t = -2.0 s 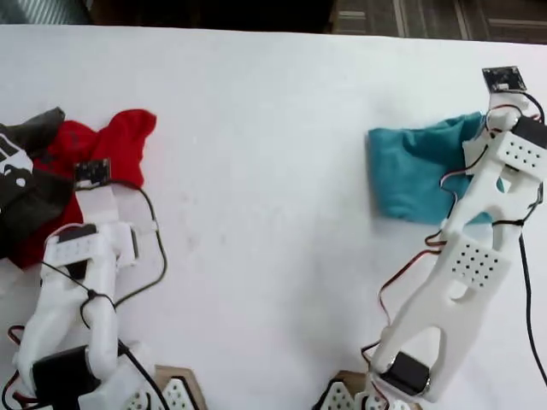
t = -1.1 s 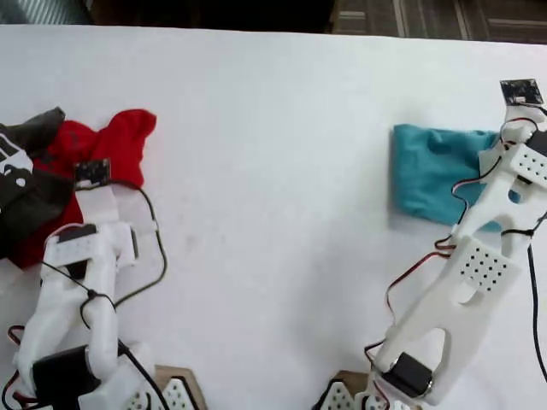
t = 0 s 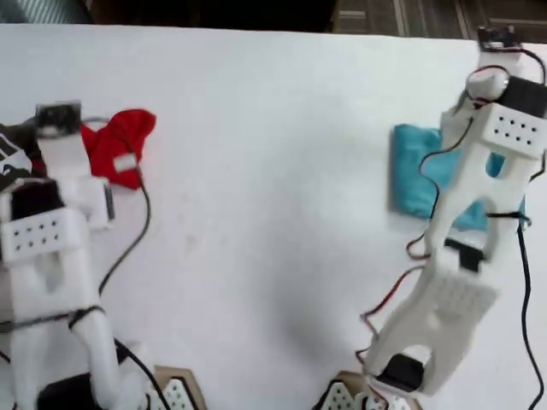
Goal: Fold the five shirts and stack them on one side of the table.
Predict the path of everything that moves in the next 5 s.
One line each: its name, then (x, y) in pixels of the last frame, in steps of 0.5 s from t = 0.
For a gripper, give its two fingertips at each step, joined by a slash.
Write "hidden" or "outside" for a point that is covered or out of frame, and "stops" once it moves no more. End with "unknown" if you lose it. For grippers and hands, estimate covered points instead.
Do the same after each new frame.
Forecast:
black shirt with white print: (21, 179) (21, 177) (21, 176) (19, 161) (220, 122) (228, 217) stops
left gripper: (67, 211)/(97, 206) outside outside outside (154, 87)/(163, 90) (217, 173)/(228, 179) (122, 174)/(153, 179) (37, 185)/(67, 175) outside outside outside
right gripper: (447, 136)/(470, 134) (437, 179)/(460, 174) (427, 222)/(451, 215) (424, 237)/(448, 228) (462, 235)/(483, 240) (466, 236)/(487, 242) (437, 217)/(460, 220) (351, 190)/(375, 185) (244, 190)/(264, 179) (226, 194)/(246, 182) (268, 201)/(289, 190)

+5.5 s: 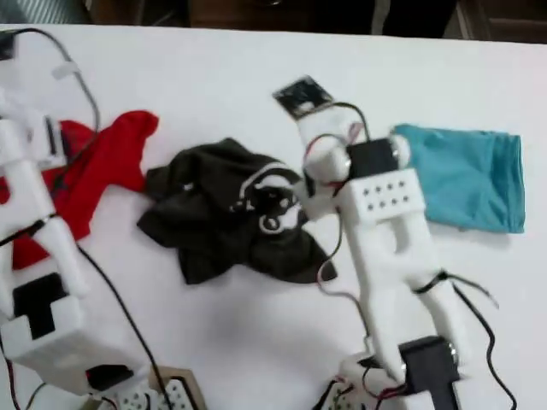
black shirt with white print: (233, 214) (233, 214) (234, 215) (250, 209) (269, 217) (280, 223) (282, 225) (276, 222) (257, 227) (232, 240) (222, 246)
left gripper: (29, 165)/(60, 155) outside outside (2, 224)/(28, 210) (49, 191)/(79, 184) (163, 171)/(191, 176) (235, 177)/(252, 184) (234, 173)/(243, 178) (164, 198)/(172, 202) (100, 241)/(108, 245) (82, 242)/(90, 245)
right gripper: (309, 208)/(332, 198) (215, 189)/(237, 173) (203, 196)/(218, 184) (267, 143)/(278, 137) (341, 176)/(350, 173) (393, 233)/(414, 230) (431, 269)/(456, 269) (437, 267)/(462, 269) (418, 211)/(443, 211) (354, 154)/(377, 152) (317, 196)/(337, 190)

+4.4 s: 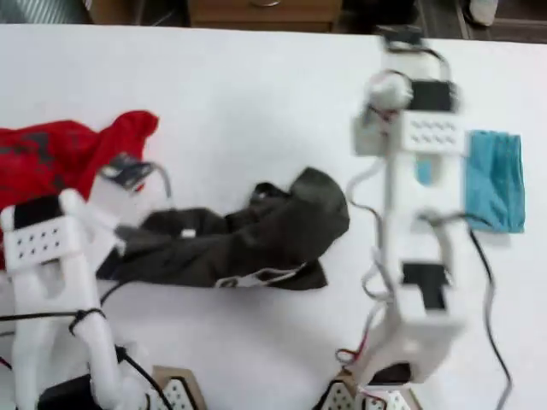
black shirt with white print: (233, 239) (224, 245) (222, 247) (227, 245) (229, 243) (229, 244) (229, 244) (236, 236) (256, 202) (269, 167) (301, 199)
left gripper: (103, 241)/(111, 245) (85, 242)/(93, 245) (81, 242)/(89, 244) (94, 226)/(102, 229) (100, 220)/(109, 222) (100, 230)/(109, 232) (100, 231)/(109, 234) (102, 224)/(110, 227) (109, 177)/(118, 180) (111, 120)/(120, 124) (125, 211)/(135, 217)
right gripper: (362, 146)/(385, 144) (324, 188)/(345, 183) (304, 211)/(320, 206) (318, 189)/(332, 184) (325, 179)/(345, 172) (308, 203)/(326, 197) (301, 209)/(313, 205) (322, 180)/(330, 178) (372, 126)/(382, 123) (403, 105)/(415, 102) (430, 141)/(442, 137)

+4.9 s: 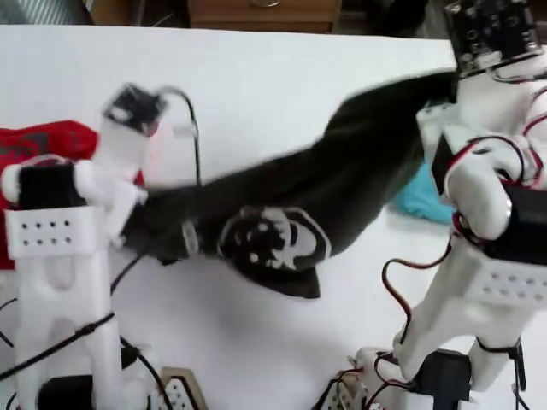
black shirt with white print: (303, 194) (293, 220) (283, 246) (273, 272) (273, 274) (273, 275) (273, 275) (273, 275) (273, 274) (278, 256) (289, 210)
left gripper: (123, 209)/(132, 214) (133, 219)/(146, 228) (143, 229)/(161, 242) (153, 239)/(175, 255) (152, 247)/(175, 266) (160, 246)/(178, 269) (172, 239)/(182, 268) (170, 242)/(179, 267) (168, 250)/(173, 264) (160, 232)/(164, 239) (145, 174)/(152, 182)
right gripper: (430, 130)/(443, 126) (429, 184)/(441, 181) (429, 239)/(439, 235) (428, 293)/(438, 290) (427, 294)/(436, 292) (426, 295)/(436, 293) (426, 296)/(435, 294) (426, 296)/(435, 294) (426, 296)/(435, 294) (434, 264)/(444, 262) (456, 183)/(468, 181)

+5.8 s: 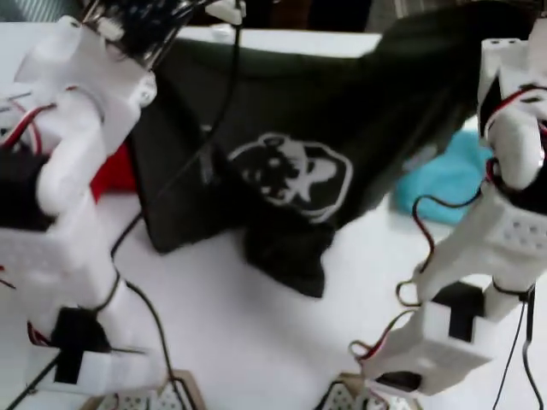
black shirt with white print: (308, 138) (316, 149) (303, 193) (282, 225) (269, 237) stops
left gripper: (122, 83)/(132, 90) (118, 95)/(128, 102) (134, 149)/(143, 155) (138, 212)/(146, 217) (135, 257)/(143, 262) (134, 266)/(142, 271) stops
right gripper: (491, 53)/(506, 52) (490, 73)/(509, 72) (430, 147)/(445, 145) (377, 226)/(392, 219) (345, 289)/(364, 276) (366, 292)/(388, 280) (374, 295)/(396, 284) (375, 301)/(398, 292) (376, 307)/(399, 300) (374, 306)/(395, 299) (368, 308)/(381, 304)

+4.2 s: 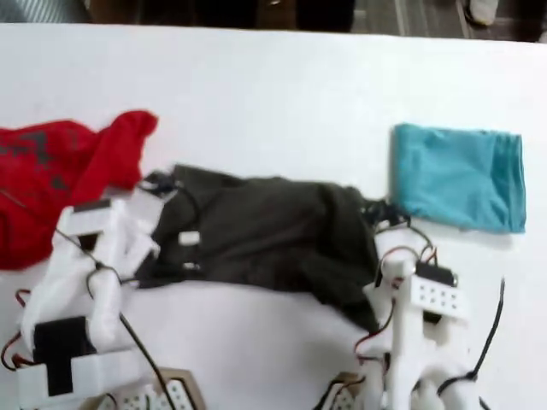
black shirt with white print: (267, 241) (267, 241) (267, 241) (267, 240) (267, 240) (267, 238) (266, 223) (265, 217) stops
right gripper: (374, 307)/(397, 300) (373, 305)/(393, 299) (364, 310)/(373, 307) (368, 285)/(376, 281) (369, 266)/(377, 262) (359, 261)/(368, 258) (353, 210)/(362, 207) (350, 196)/(364, 199) (356, 214)/(376, 214) (364, 237)/(385, 227) (362, 245)/(376, 239)

